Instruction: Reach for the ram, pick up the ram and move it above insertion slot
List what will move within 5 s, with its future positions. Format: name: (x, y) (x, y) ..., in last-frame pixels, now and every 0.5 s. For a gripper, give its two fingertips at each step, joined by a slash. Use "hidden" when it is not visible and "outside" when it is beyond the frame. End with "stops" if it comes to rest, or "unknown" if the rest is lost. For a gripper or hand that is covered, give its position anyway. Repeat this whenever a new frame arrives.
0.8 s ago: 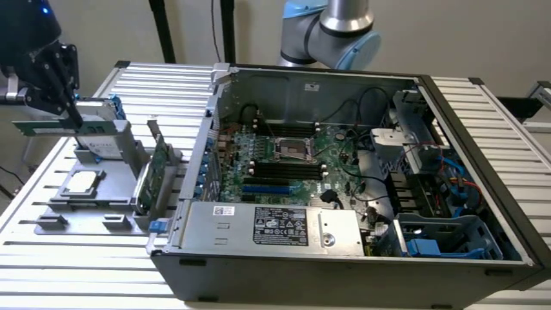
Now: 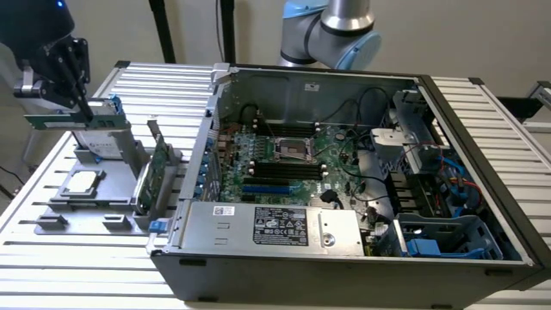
green RAM stick: (76, 122) (83, 119) (91, 115) (98, 110) (105, 105) (114, 101) (124, 97) (134, 94) (142, 92) (151, 90) (161, 88)
gripper: (89, 120)/(89, 121) (97, 117)/(96, 118) (104, 114)/(103, 115) (112, 109)/(111, 111) (120, 103)/(119, 104) (129, 97)/(128, 98) (139, 93)/(139, 94) (150, 91)/(150, 92) (159, 88)/(158, 90) (167, 86)/(166, 87) (175, 84)/(174, 85)

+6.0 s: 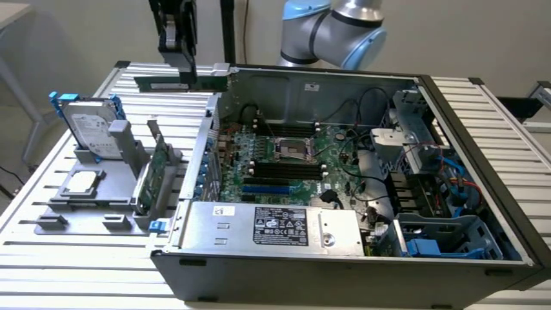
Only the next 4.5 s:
green RAM stick: (181, 84) (197, 83) (213, 83) (229, 83) (244, 83) (259, 85) (273, 89) (287, 94) stops
gripper: (196, 81)/(196, 82) (212, 81)/(212, 82) (228, 80)/(228, 81) (244, 80)/(244, 81) (258, 80)/(259, 81) (273, 83)/(273, 84) (287, 87)/(287, 88) (300, 91)/(300, 92) (303, 96)/(303, 97) (303, 96)/(303, 97)

